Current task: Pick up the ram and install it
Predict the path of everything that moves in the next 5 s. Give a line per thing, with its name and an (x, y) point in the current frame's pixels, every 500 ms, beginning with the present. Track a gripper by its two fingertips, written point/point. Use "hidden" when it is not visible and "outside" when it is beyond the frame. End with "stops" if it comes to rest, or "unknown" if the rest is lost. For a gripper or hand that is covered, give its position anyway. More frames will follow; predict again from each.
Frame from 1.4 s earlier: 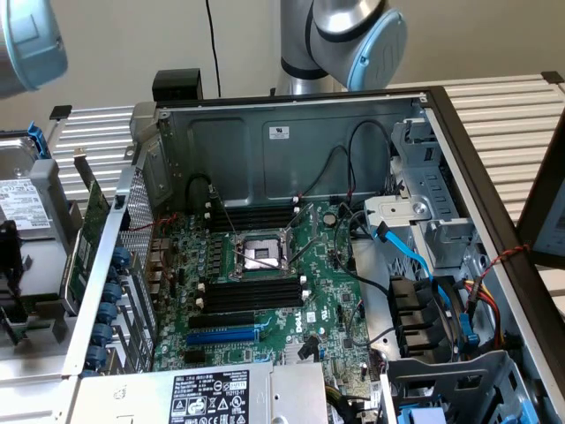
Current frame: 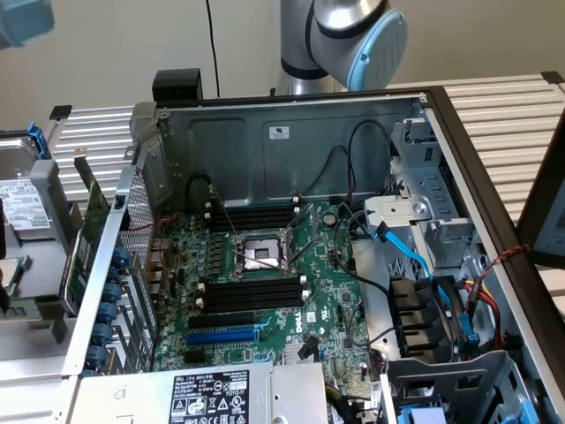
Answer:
green RAM stick: hidden hidden hidden hidden (3, 257) (3, 241) (4, 226) (5, 209) (7, 192) (10, 181) (13, 176)
black robot gripper: (0, 311)/(5, 309) outside outside outside outside outside outside outside outside outside (23, 179)/(27, 174)

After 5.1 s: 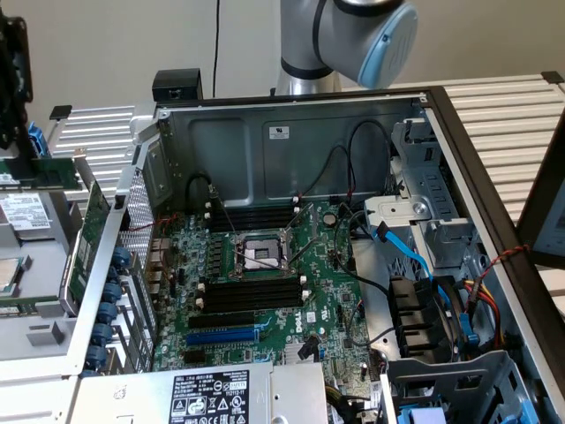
green RAM stick: (14, 175) (35, 172) (55, 169) (76, 165) (97, 163) (121, 161) (143, 159) (166, 157) (189, 155) (203, 151) (212, 146)
black robot gripper: (23, 179)/(27, 174) (45, 176)/(49, 171) (68, 173)/(72, 168) (90, 170)/(94, 164) (113, 167)/(116, 162) (136, 165)/(139, 160) (159, 163)/(162, 158) (183, 161)/(185, 156) (206, 159)/(207, 154) (221, 155)/(221, 150) (229, 151)/(230, 146)

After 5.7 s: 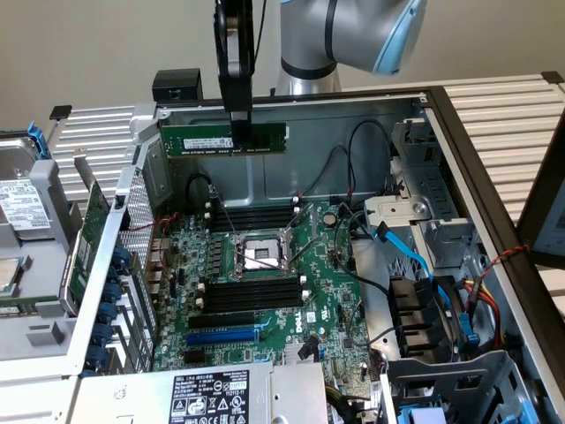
green RAM stick: (224, 140) (229, 139) (237, 138) (245, 135) (253, 133) (261, 131) (265, 130) (265, 131) (260, 136) (254, 141) (253, 148)
black robot gripper: (241, 145)/(242, 140) (245, 143)/(246, 138) (254, 141)/(255, 136) (263, 138)/(263, 133) (271, 135)/(271, 129) (279, 133)/(279, 128) (282, 132)/(282, 127) (283, 133)/(283, 127) (277, 138)/(277, 133) (271, 144)/(271, 139) (269, 151)/(269, 146)

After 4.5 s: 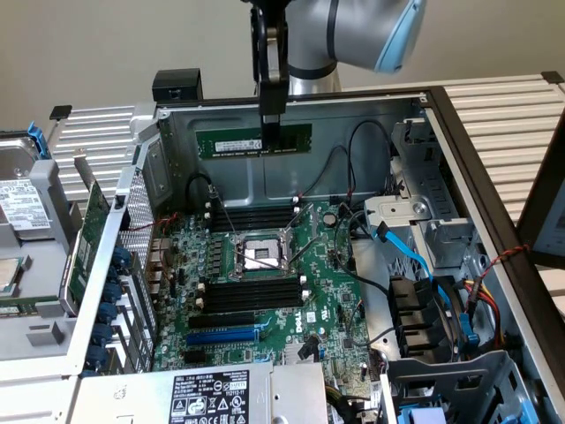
green RAM stick: (254, 141) (253, 148) (252, 155) (250, 163) (249, 170) (250, 174) (250, 181) (246, 187) (246, 195) (247, 204) (247, 212)
black robot gripper: (271, 144)/(271, 139) (269, 151)/(269, 146) (267, 159)/(267, 154) (266, 167)/(266, 161) (264, 174)/(264, 169) (266, 179)/(266, 173) (265, 184)/(265, 179) (261, 191)/(261, 185) (260, 199)/(260, 193) (261, 207)/(261, 202) (261, 215)/(261, 209)

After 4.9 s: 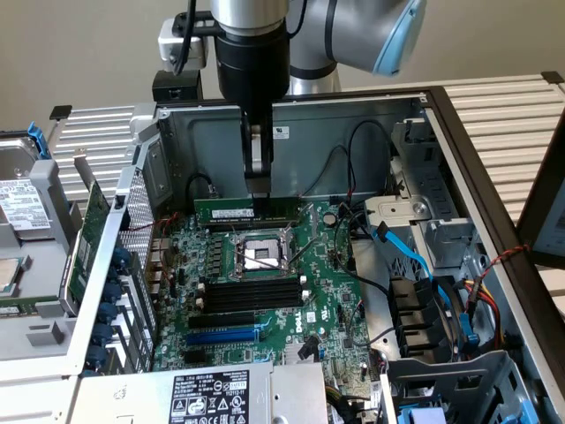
green RAM stick: (247, 211) (247, 216) (248, 221) (248, 226) (248, 231) (249, 235) (249, 240) (250, 244) (250, 247) (250, 250) (251, 252)
black robot gripper: (261, 214)/(261, 208) (262, 219)/(262, 213) (262, 224)/(262, 218) (262, 229)/(262, 223) (263, 233)/(263, 228) (263, 238)/(263, 233) (264, 243)/(264, 237) (264, 247)/(264, 242) (264, 249)/(264, 244) (264, 252)/(264, 247) (265, 255)/(265, 249)

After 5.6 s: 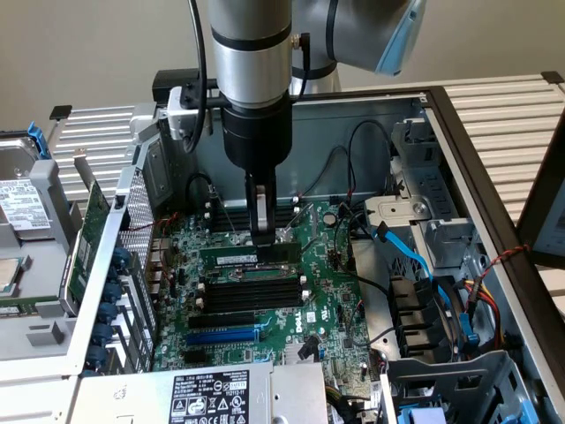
green RAM stick: (251, 256) (251, 258) (252, 260) (252, 262) (252, 265) (252, 267) (252, 268) (252, 269) stops
black robot gripper: (265, 259)/(265, 254) (265, 261)/(265, 255) (265, 262)/(265, 257) (265, 265)/(265, 260) (265, 267)/(265, 262) (265, 269)/(265, 264) (265, 270)/(265, 265) (265, 271)/(265, 266) (264, 272)/(264, 266) stops

